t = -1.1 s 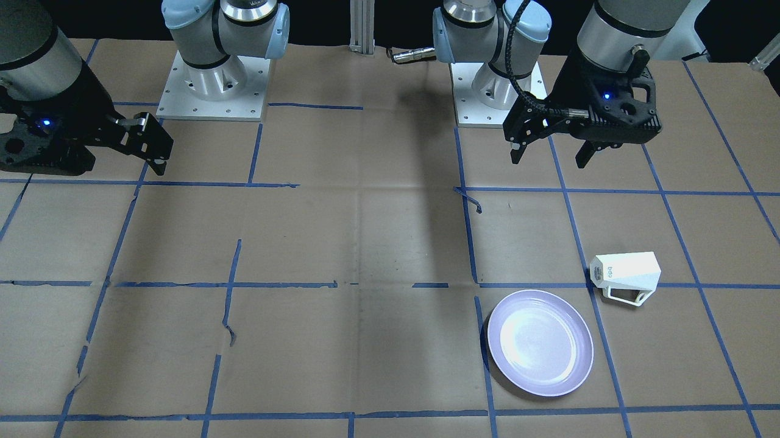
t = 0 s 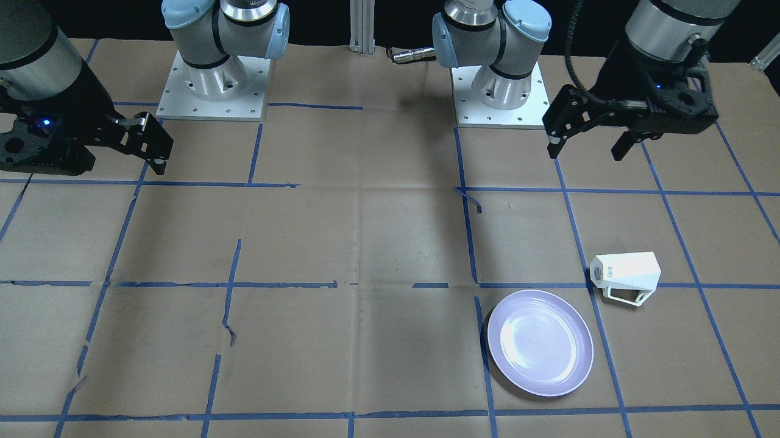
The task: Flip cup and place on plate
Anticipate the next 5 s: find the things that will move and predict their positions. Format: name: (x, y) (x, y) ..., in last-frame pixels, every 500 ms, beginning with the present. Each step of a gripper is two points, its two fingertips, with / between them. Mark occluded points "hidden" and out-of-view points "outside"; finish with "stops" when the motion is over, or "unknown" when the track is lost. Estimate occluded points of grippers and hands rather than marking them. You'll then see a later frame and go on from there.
white faceted cup with handle: (626, 275) (626, 275) (626, 275) (626, 275) (626, 275) (626, 275) (626, 275) (626, 275) (633, 278) (641, 281) (650, 285)
robot's left gripper: (610, 158)/(552, 155) (681, 141)/(626, 134) (758, 128)/(710, 114) outside/(753, 147) (759, 220)/(737, 203) (716, 256)/(702, 237) (667, 267)/(659, 247) (646, 266)/(641, 248) (637, 263)/(636, 256) (654, 257)/(654, 256) (650, 267)/(649, 266)

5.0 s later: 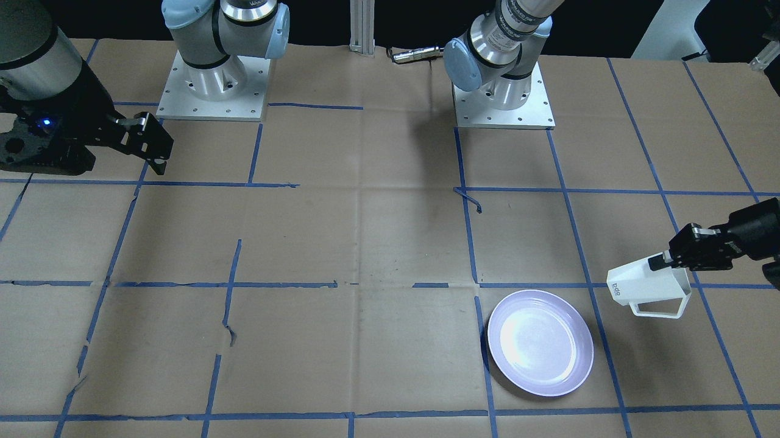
white faceted cup with handle: (650, 285) (615, 303) (580, 320) (550, 335) stops
robot's left gripper: (650, 267)/(649, 266) (597, 304)/(596, 304) (546, 321)/(544, 320) (534, 319)/(532, 318) (542, 319)/(524, 312) (564, 309)/(513, 294) (567, 243)/(508, 234) (570, 182)/(508, 175) (566, 171)/(505, 166) (568, 174)/(508, 170) (565, 181)/(505, 177)

